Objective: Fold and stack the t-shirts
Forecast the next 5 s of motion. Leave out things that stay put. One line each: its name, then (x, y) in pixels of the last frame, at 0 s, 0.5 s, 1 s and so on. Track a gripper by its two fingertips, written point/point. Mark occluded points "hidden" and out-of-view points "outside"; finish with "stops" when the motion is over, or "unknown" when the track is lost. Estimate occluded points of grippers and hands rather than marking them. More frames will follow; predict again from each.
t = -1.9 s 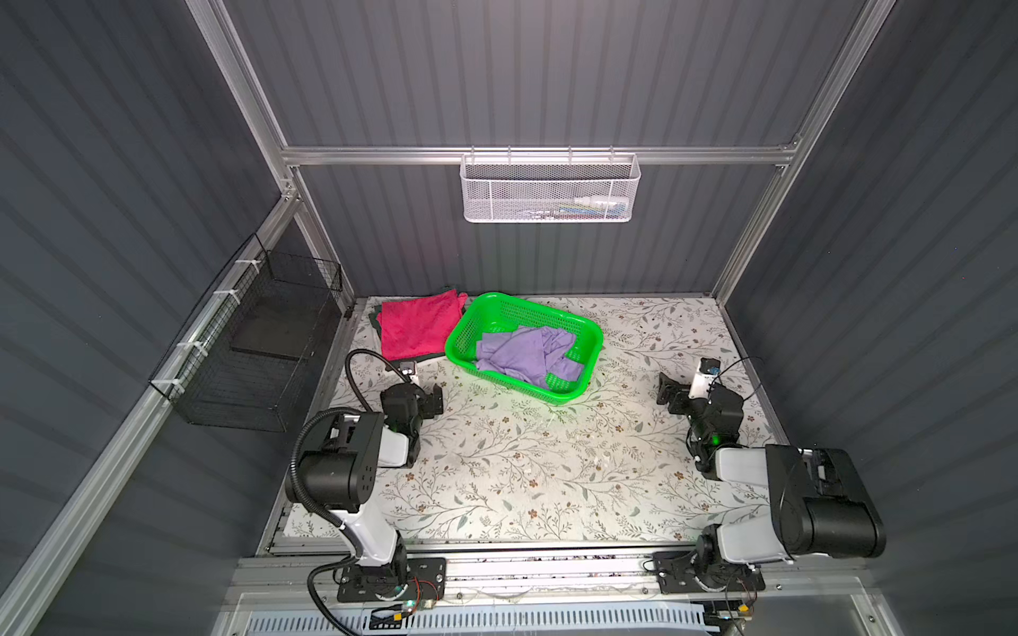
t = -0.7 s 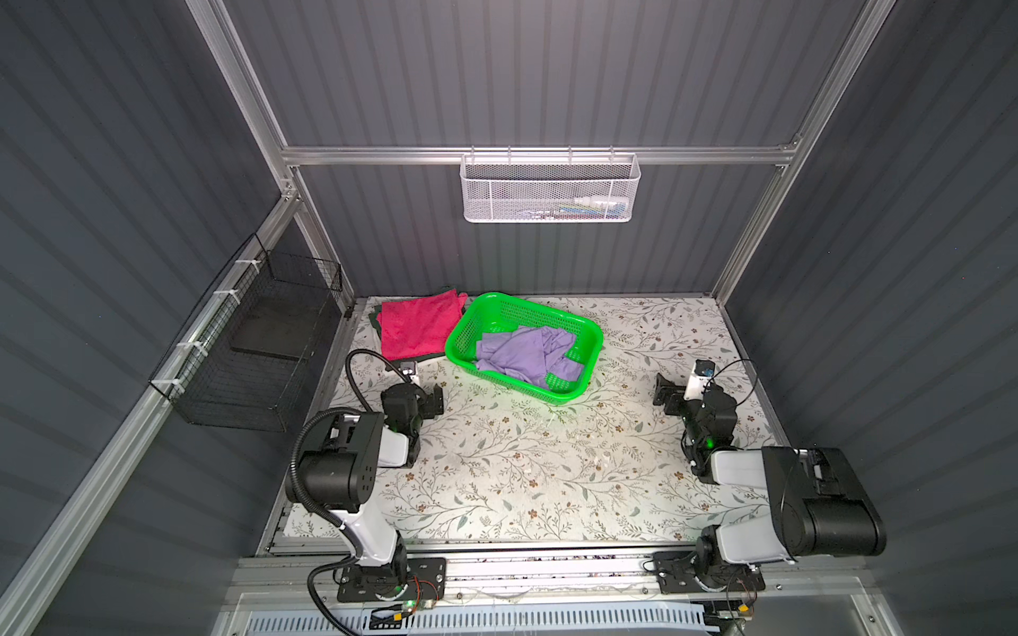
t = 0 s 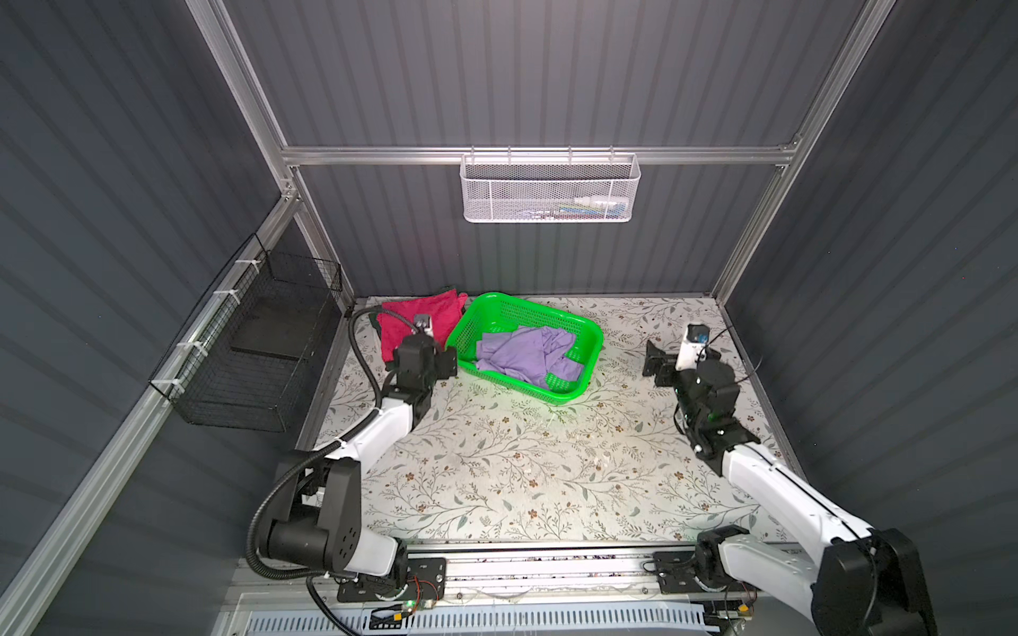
purple t-shirt: (530, 355) (530, 355) (530, 355) (529, 351) (526, 342) (493, 271) (445, 366) (423, 441) stops
green plastic basket: (525, 347) (525, 347) (525, 347) (525, 347) (525, 347) (525, 347) (525, 347) (525, 347) (525, 347) (543, 365) (604, 378)
left gripper: (447, 348)/(456, 351) (503, 349)/(514, 352) (531, 356)/(542, 358) (532, 354)/(541, 355) (532, 332)/(537, 333) (482, 275)/(487, 278) (454, 346)/(458, 349) (446, 418)/(451, 421) (440, 437)/(445, 440) (439, 438)/(444, 441) (448, 430)/(453, 433)
right gripper: (644, 370)/(649, 342) (604, 413)/(596, 383) (585, 438)/(568, 408) (584, 442)/(566, 412) (584, 438)/(569, 408) (585, 436)/(572, 406) (564, 408)/(551, 381) (495, 371)/(487, 347) (469, 376)/(463, 356) (480, 388)/(473, 373) (537, 383)/(534, 371)

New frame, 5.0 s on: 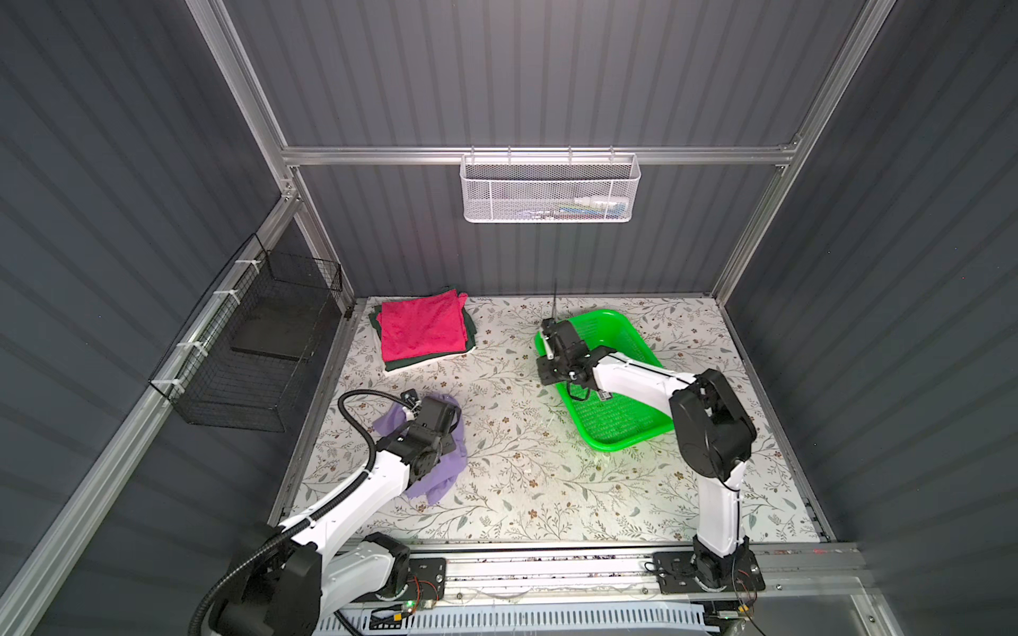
purple t-shirt: (423, 447) (431, 440) (433, 439) (437, 437) (439, 436) (455, 427) (539, 372) (541, 399) stops
green plastic basket: (609, 378) (673, 362) (681, 359) (684, 358) (688, 355) (702, 334) (706, 323) stops
left gripper: (449, 429)/(453, 432) (457, 423)/(461, 426) (458, 421)/(463, 425) (460, 421)/(465, 425) (461, 421)/(466, 425) (473, 413)/(477, 416) (522, 363)/(523, 367) (502, 411)/(499, 426) (532, 443)/(526, 458) (540, 462)/(533, 475) (534, 454)/(530, 462)
right gripper: (542, 382)/(539, 370) (616, 347)/(614, 336) (640, 325)/(638, 315) (632, 351)/(629, 337) (629, 371)/(627, 359) (648, 350)/(646, 340) (652, 337)/(650, 328) (640, 345)/(638, 325) (597, 413)/(594, 395) (581, 420)/(579, 406) (582, 416)/(580, 411)

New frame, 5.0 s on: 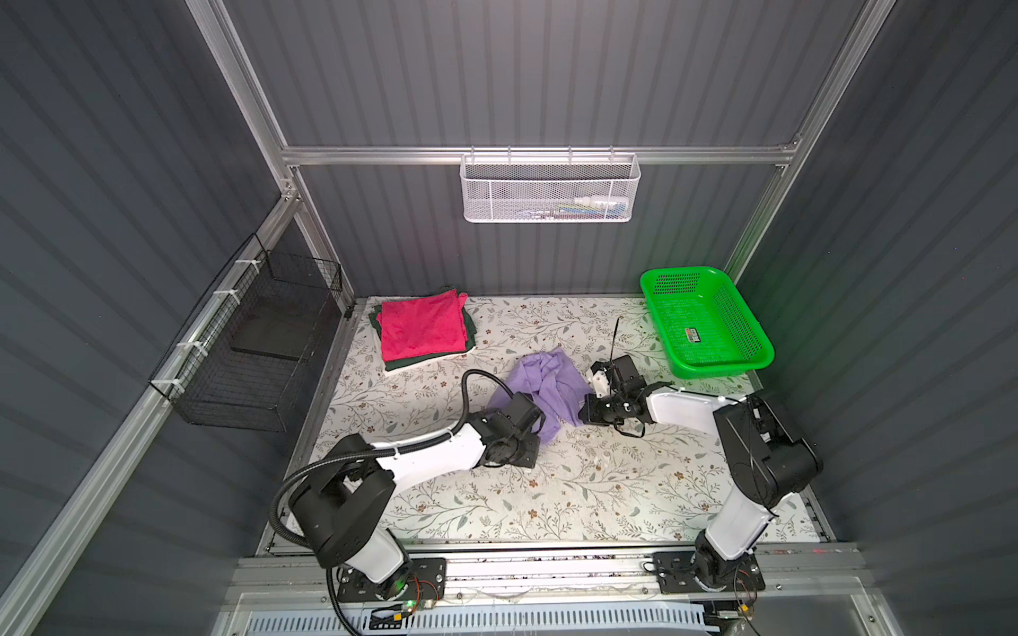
purple t-shirt: (539, 404) (538, 400) (539, 395) (536, 376) (488, 302) (501, 328) (532, 374) stops
left gripper: (536, 456)/(531, 464) (509, 417)/(510, 422) (492, 383)/(495, 387) (470, 334)/(473, 338) (408, 258)/(412, 262) (509, 361)/(508, 372) (589, 429)/(584, 440) (510, 409)/(510, 421) (437, 407)/(441, 418) stops
right gripper: (581, 418)/(579, 413) (600, 383)/(598, 378) (631, 353)/(629, 348) (599, 303)/(598, 298) (592, 228)/(591, 223) (627, 279)/(625, 273) (634, 314)/(627, 302) (613, 360)/(606, 345) (592, 431)/(587, 418) (583, 455)/(578, 445) (586, 454)/(584, 448)

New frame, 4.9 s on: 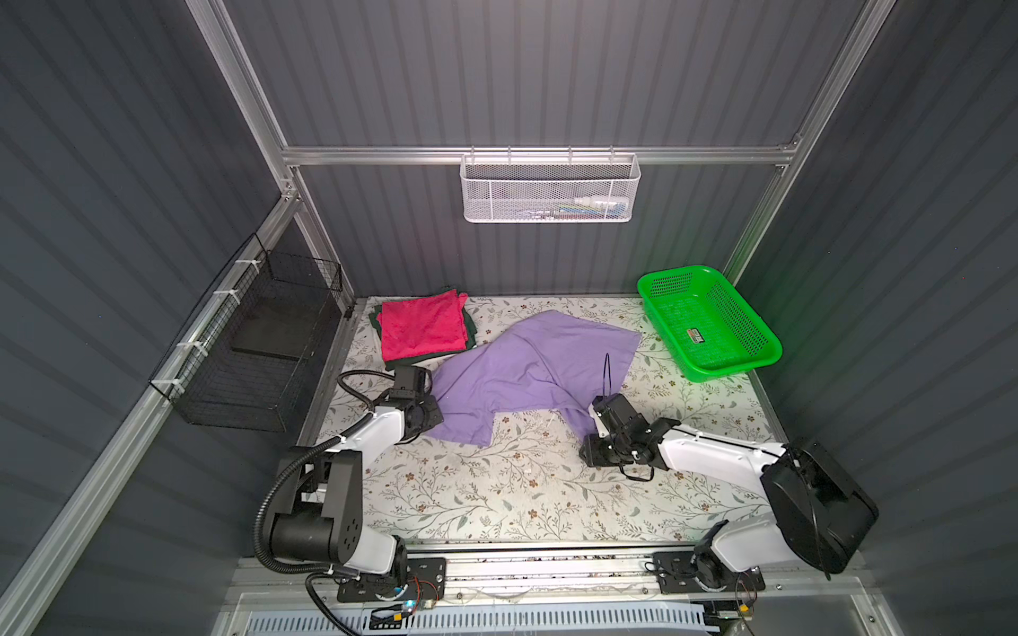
purple t-shirt: (533, 374) (530, 379) (533, 380) (537, 379) (525, 296) (528, 293) (541, 371) (545, 391) (544, 408) (545, 415) (546, 417)
left gripper: (439, 417)/(441, 421) (426, 388)/(429, 393) (413, 339)/(416, 344) (405, 287)/(408, 292) (426, 241)/(429, 246) (434, 317)/(437, 321) (454, 434)/(456, 439) (446, 459)/(448, 464) (436, 475)/(436, 479) (438, 452)/(442, 461) (453, 395)/(457, 407)
right gripper: (582, 458)/(581, 452) (609, 430)/(607, 423) (638, 368)/(638, 361) (663, 304)/(663, 297) (653, 258)/(653, 251) (651, 311)/(651, 305) (639, 407)/(639, 401) (648, 429)/(649, 423) (655, 453)/(656, 447) (641, 433)/(642, 418) (604, 390)/(607, 373)

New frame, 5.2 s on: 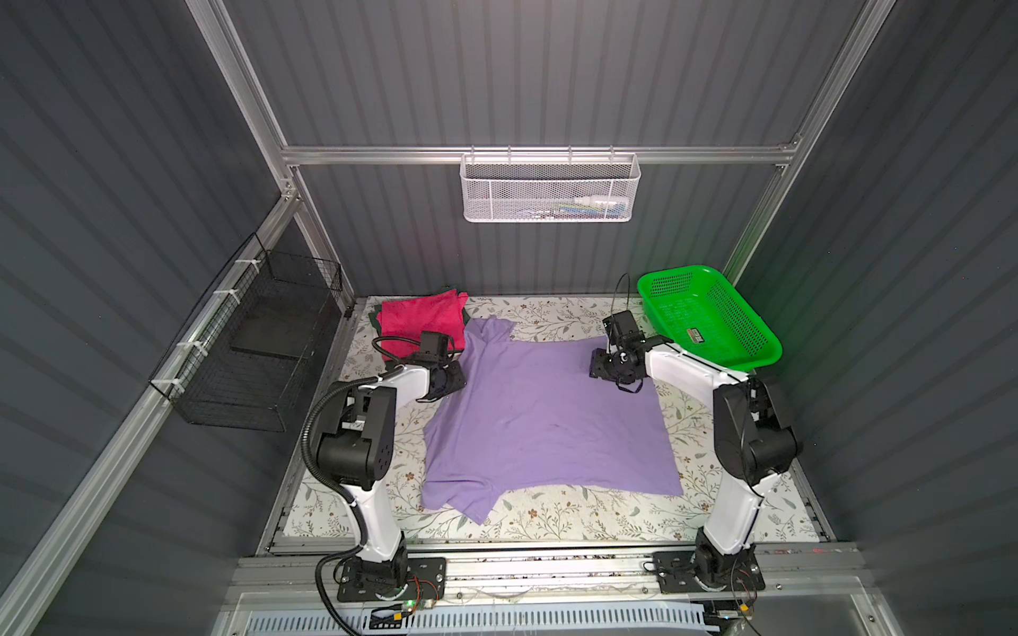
left gripper: (460, 374)/(463, 386) (453, 382)/(457, 394) (449, 398)/(453, 410) (461, 442)/(460, 455) (472, 485)/(466, 501) (499, 507)/(491, 518) (504, 498)/(495, 510) (478, 511)/(469, 522) (467, 502)/(460, 510) stops
right gripper: (590, 375)/(593, 359) (605, 386)/(608, 371) (615, 401)/(618, 386) (606, 432)/(606, 415) (596, 463)/(595, 444) (616, 450)/(617, 431) (612, 444)/(614, 423) (607, 442)/(609, 422) (602, 442)/(605, 424) (599, 445)/(602, 426) (596, 447)/(598, 429)

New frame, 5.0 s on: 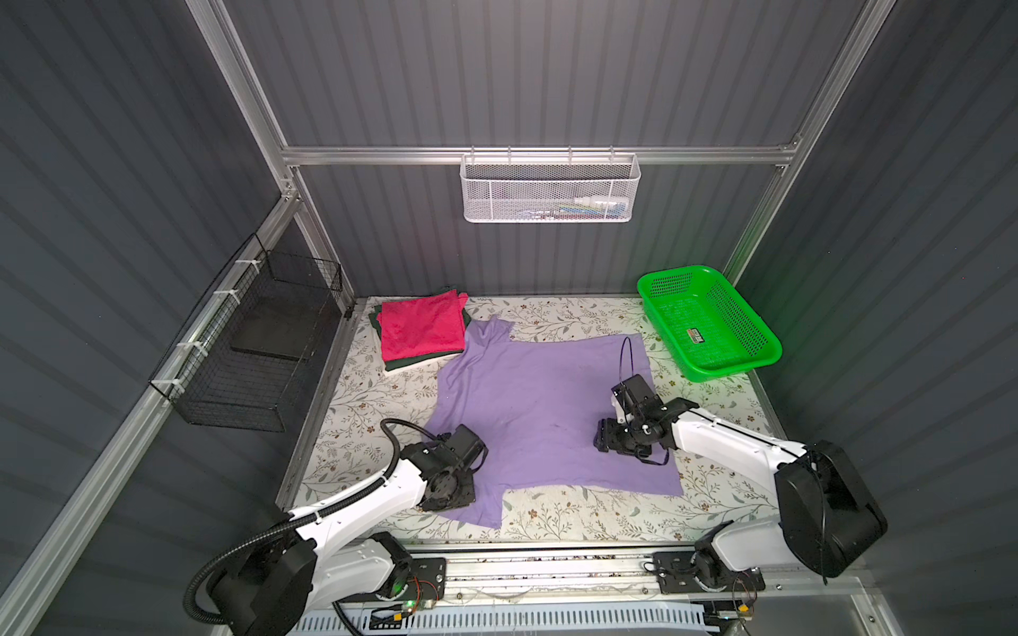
purple t-shirt: (546, 417) (546, 418) (542, 426) (542, 426) (542, 426) (550, 445) (555, 456) stops
left gripper: (472, 498)/(466, 506) (491, 522)/(485, 529) (495, 464)/(487, 477) (495, 396)/(485, 407) (504, 393)/(498, 399) (499, 413)/(493, 420) (504, 378)/(493, 388) (495, 350)/(487, 358) (501, 332)/(495, 337) (504, 340)/(495, 345) (503, 345)/(493, 350)
right gripper: (596, 447)/(598, 429) (606, 440)/(608, 425) (627, 466)/(630, 450) (616, 428)/(617, 409) (587, 396)/(589, 385) (604, 425)/(606, 415) (617, 404)/(619, 386) (600, 382)/(600, 364) (593, 388)/(592, 372) stops

